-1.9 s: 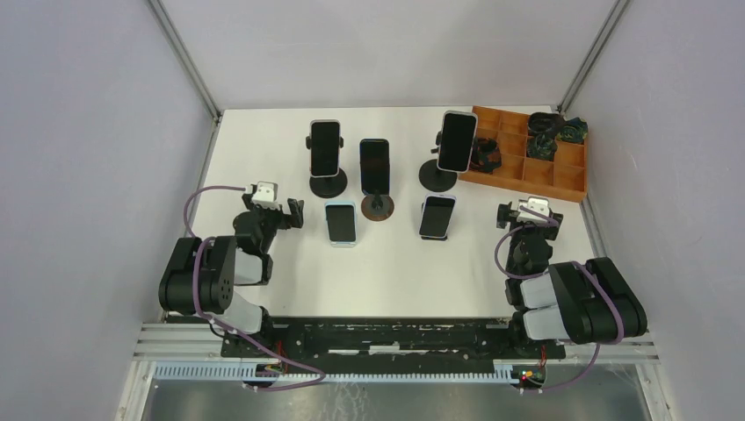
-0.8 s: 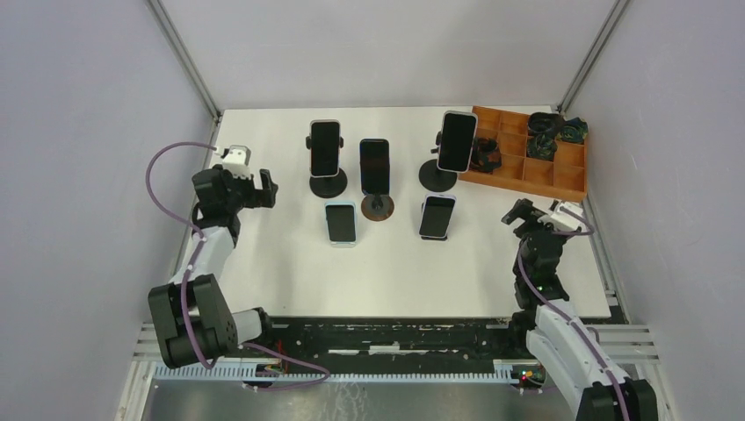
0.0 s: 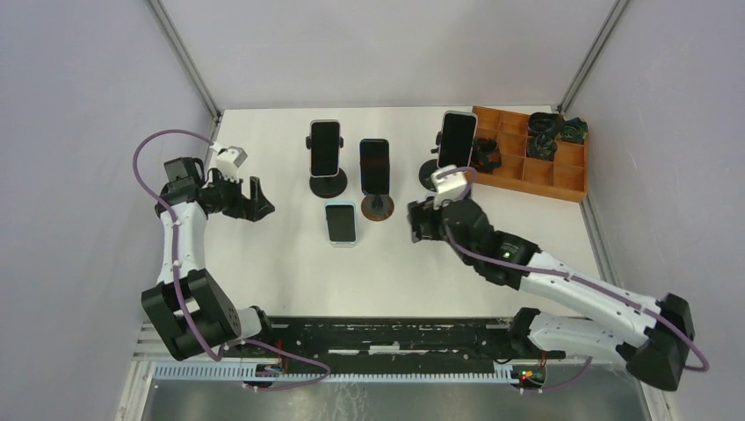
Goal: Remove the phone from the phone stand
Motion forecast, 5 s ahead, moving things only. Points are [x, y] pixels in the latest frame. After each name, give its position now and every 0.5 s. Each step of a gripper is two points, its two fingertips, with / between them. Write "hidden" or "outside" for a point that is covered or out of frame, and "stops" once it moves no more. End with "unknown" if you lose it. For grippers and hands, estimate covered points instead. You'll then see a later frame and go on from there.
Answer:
phone in light blue case: [340, 222] [340, 222] [340, 222] [338, 222] [341, 230] [338, 236] [323, 240] [315, 243] [316, 232] [322, 234] [337, 225]
small silver phone stand: [341, 230] [341, 230] [341, 230] [340, 230] [341, 238] [334, 248] [316, 256] [307, 260] [305, 253] stops
robot's left gripper: [249, 201]/[274, 207] [253, 209]/[276, 216] [259, 211]/[280, 219] [263, 217]/[282, 230] [266, 224]/[283, 238] [274, 225]/[287, 247] [287, 220]/[296, 249] [304, 232]/[307, 256] [308, 241]/[308, 244] stops
robot's right gripper: [410, 215]/[444, 202] [344, 249]/[369, 226] [342, 238]/[362, 220] [337, 236]/[347, 225] [338, 234]/[339, 232] [332, 250]/[333, 248] [314, 258]/[313, 255] [307, 260]/[306, 258] [308, 247]/[307, 245] [321, 232]/[321, 230] [338, 218]/[338, 216]

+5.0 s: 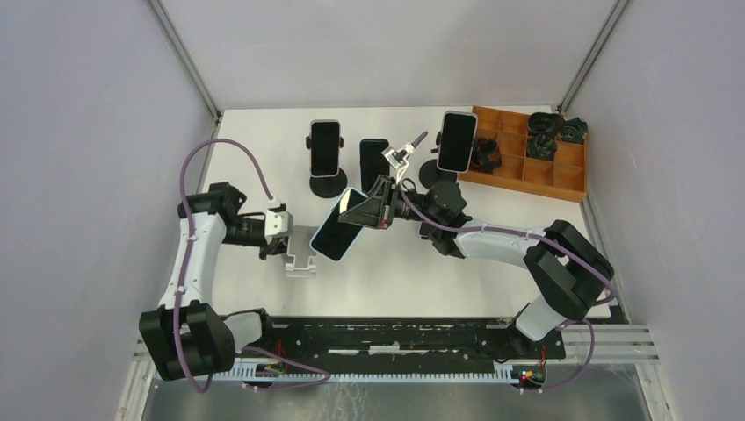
phone in light blue case: [339, 224] [347, 250] [337, 279] stops
small silver phone stand: [300, 250] [297, 243] [299, 244] [299, 246] [299, 248] [300, 252] [313, 247] [321, 247] [321, 251] [317, 250] [314, 240]
robot's left gripper: [306, 243]/[306, 246] [300, 231]/[300, 234] [302, 232]/[302, 236] [303, 233]/[303, 237] [304, 235]/[304, 238] [306, 238]/[306, 241] [306, 228]/[305, 253] [302, 224]/[301, 248] [308, 237]/[308, 241] stops
robot's right gripper: [339, 217]/[338, 216] [346, 239]/[347, 238] [331, 275]/[332, 275] [329, 266]/[342, 259] [331, 245]/[347, 229] [309, 255]/[311, 246] [314, 249]/[314, 249] [337, 239]/[337, 239] [321, 249]/[321, 249] [320, 249]/[320, 249] [317, 249]/[322, 232]

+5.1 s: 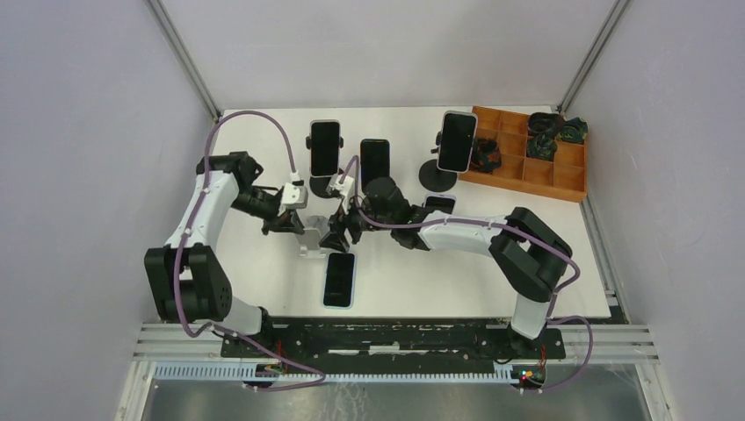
small silver phone stand: [313, 237] [312, 223] [311, 222] [311, 222] [311, 222] [311, 222] [311, 222] [311, 222] [311, 222] [311, 222] hidden
black phone: [374, 166] [374, 166] [374, 166] [374, 166] [374, 165] [372, 167] [369, 172] [369, 181] [362, 190] [345, 199] [338, 197]
phone stand with round wooden base: hidden [376, 193] [376, 193] [376, 193] [375, 192] [372, 193] [369, 199] [359, 212] [345, 225] [329, 235] [321, 234]
robot's left gripper: [304, 231]/[304, 231] [308, 215]/[308, 215] [307, 194]/[307, 220] [298, 160]/[304, 195] [293, 164]/[301, 200] [293, 165]/[300, 202] [299, 178]/[305, 213] [302, 169]/[311, 204] [305, 195]/[316, 231] [321, 220]/[322, 253] [328, 232]/[327, 247]
robot's right gripper: [321, 243]/[329, 224] [352, 214]/[372, 195] [364, 188]/[394, 176] [370, 181]/[399, 173] [366, 170]/[389, 163] [364, 175]/[373, 172] [363, 180]/[366, 179] [359, 188]/[360, 187] [349, 201]/[349, 199] [330, 209]/[329, 208] [322, 210]/[321, 208]

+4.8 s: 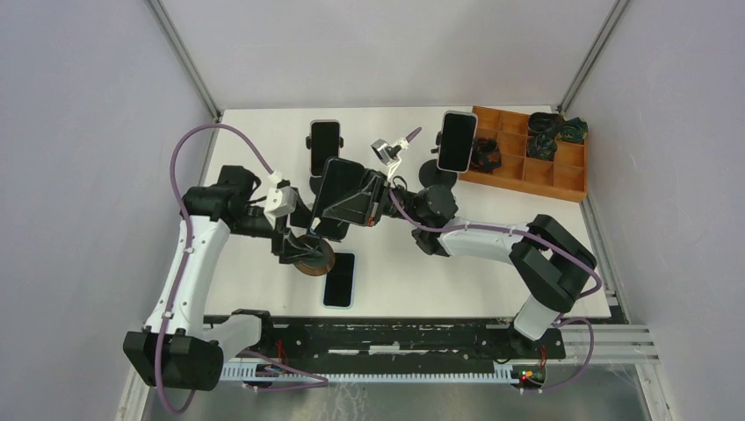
black phone: [338, 199] [341, 198] [349, 207] [364, 210] [382, 207] [383, 262] [378, 286] [369, 282] [372, 281] [378, 288] [378, 288]
phone stand with round wooden base: [322, 235] [319, 233] [316, 234] [317, 234] [317, 228] [315, 222] stops
robot's left gripper: [328, 229]/[325, 255] [327, 237]/[326, 240] [325, 238]/[325, 238] [327, 242]/[327, 242] [324, 233]/[324, 233] [321, 223]/[321, 223] stops
robot's right gripper: [322, 211]/[321, 209] [321, 211]/[320, 209] [332, 202]/[329, 198] [343, 201]/[341, 200] [370, 189]/[369, 188] [366, 257]/[367, 256] [364, 279]/[366, 278] [356, 263]/[361, 263] [360, 250]/[380, 251] [373, 269]/[396, 265] [358, 245]/[384, 237]

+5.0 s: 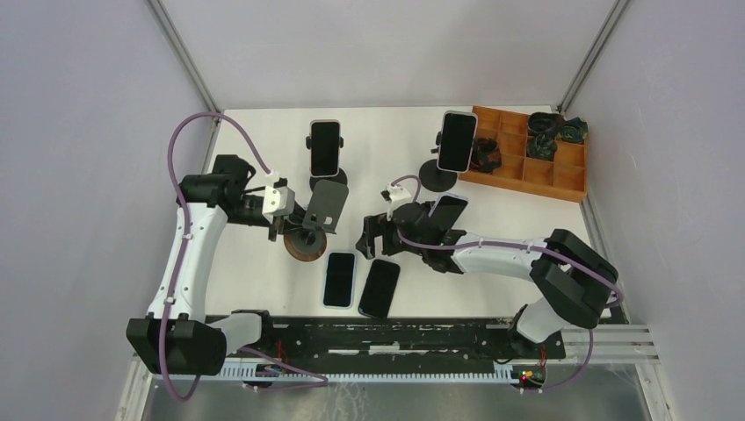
phone in light blue case: [339, 279] [335, 278] [331, 276] [327, 274] stops
black phone: [378, 288] [370, 286] [361, 285] [354, 280] stops
phone stand with round wooden base: [314, 221] [314, 220] [314, 219] [315, 219] [315, 219] [318, 223] [337, 228] [363, 203] [365, 196] [365, 202] [366, 203]
robot's left gripper: [322, 225]/[322, 225] [321, 224]/[321, 224] [321, 223]/[321, 223] [321, 223]/[321, 223] [323, 223]/[323, 223] [325, 229]/[325, 229] [328, 211]/[324, 249] [322, 201]/[321, 238] [318, 194]/[321, 228] [317, 193]/[321, 228] [306, 164]/[321, 192]
robot's right gripper: [358, 244]/[385, 236] [388, 289]/[411, 282] [370, 291]/[385, 289] [355, 281]/[371, 278] [353, 219]/[361, 204] [335, 194]/[336, 188] [338, 197]/[338, 197] [353, 176]/[353, 176] [356, 175]/[356, 175] [363, 178]/[363, 178] [360, 176]/[378, 163]

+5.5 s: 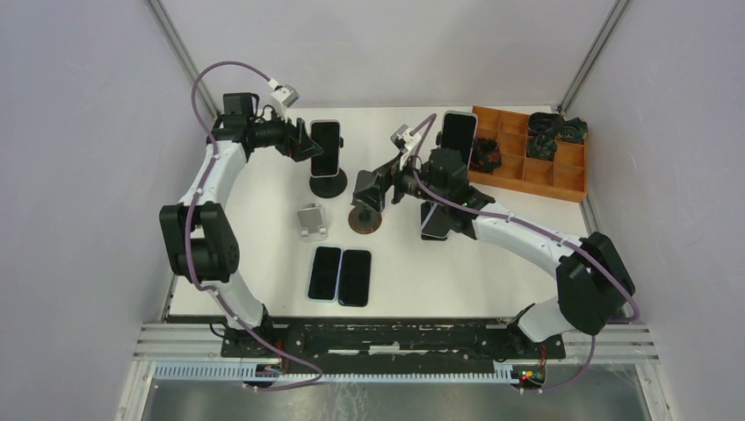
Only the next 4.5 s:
white-edged phone: [325, 148] [325, 149] [322, 153] [330, 175] [332, 187] [330, 196] [344, 190] [346, 182] [331, 193] [321, 198]
black clamp phone stand: [327, 169] [327, 169] [324, 172] [335, 189] [334, 202] [333, 213] [343, 221] [338, 214] [323, 227] [312, 231]
robot's left gripper: [308, 138]/[323, 150] [321, 143]/[325, 147] [318, 150]/[322, 155] [327, 164]/[329, 174] [328, 178]/[331, 187] [329, 187]/[332, 197] [318, 172]/[325, 206] [309, 184]/[313, 214] [332, 198]/[328, 229] [329, 202]/[327, 225]
robot's right gripper: [355, 192]/[374, 172] [361, 202]/[379, 182] [355, 197]/[371, 177] [341, 159]/[355, 137] [332, 179]/[337, 165] [332, 178]/[332, 177] [351, 166]/[351, 166] [359, 154]/[358, 153] [342, 169]/[341, 169] [327, 173]/[326, 172]

